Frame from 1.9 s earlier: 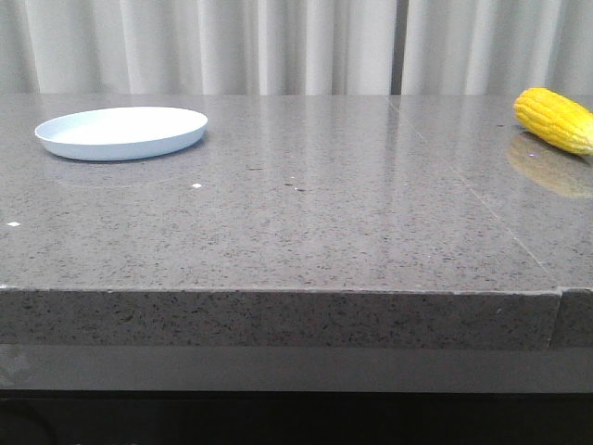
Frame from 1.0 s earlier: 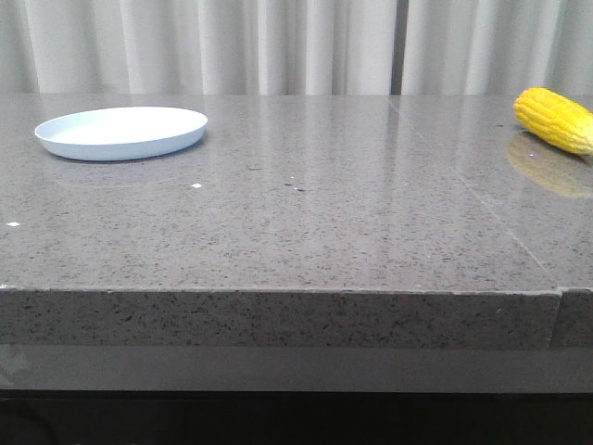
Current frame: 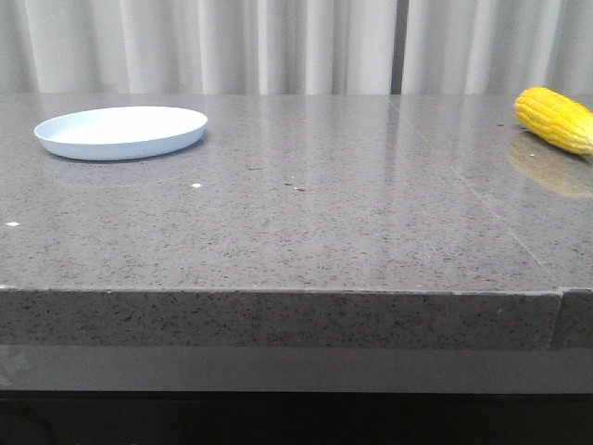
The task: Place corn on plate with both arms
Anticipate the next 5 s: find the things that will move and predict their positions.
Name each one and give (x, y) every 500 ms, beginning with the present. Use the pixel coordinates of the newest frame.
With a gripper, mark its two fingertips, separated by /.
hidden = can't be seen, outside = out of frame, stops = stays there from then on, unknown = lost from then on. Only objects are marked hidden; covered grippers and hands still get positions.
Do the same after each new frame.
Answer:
pale blue plate: (121, 133) (121, 133) (121, 133) (121, 133) (121, 133) (121, 133) (121, 133) (121, 133) (122, 133) (124, 123) (205, 73)
left gripper: outside outside outside outside outside outside (0, 104)/(35, 98) (7, 128)/(63, 121) (22, 138)/(61, 133) (39, 114)/(58, 115) (124, 48)/(134, 51)

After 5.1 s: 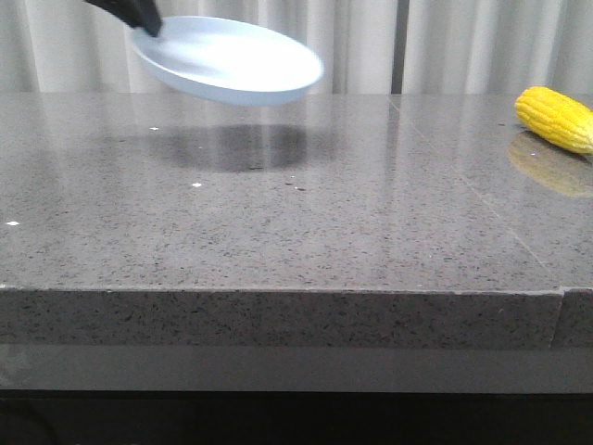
pale blue plate: (226, 60) (311, 137) (312, 146) (312, 154) stops
left gripper: (145, 33)/(155, 36) (228, 110)/(240, 112) (213, 108)/(236, 108) (196, 106)/(232, 103) outside outside outside outside outside outside outside
right gripper: outside outside outside outside outside outside outside outside outside (533, 85)/(591, 79) (522, 130)/(591, 121)

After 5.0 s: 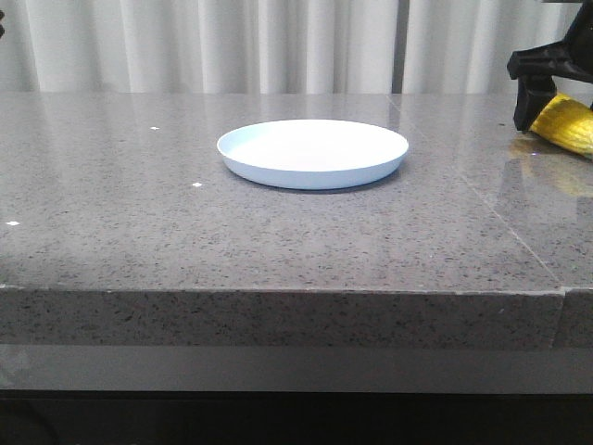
yellow corn cob: (562, 121) (543, 100) (456, 14) (328, 55) (316, 136) (308, 137) stops
right gripper: (522, 131)/(591, 121) (520, 121)/(556, 110) (423, 35)/(462, 24) (301, 81)/(343, 68) (290, 152)/(336, 140) outside outside outside outside outside outside

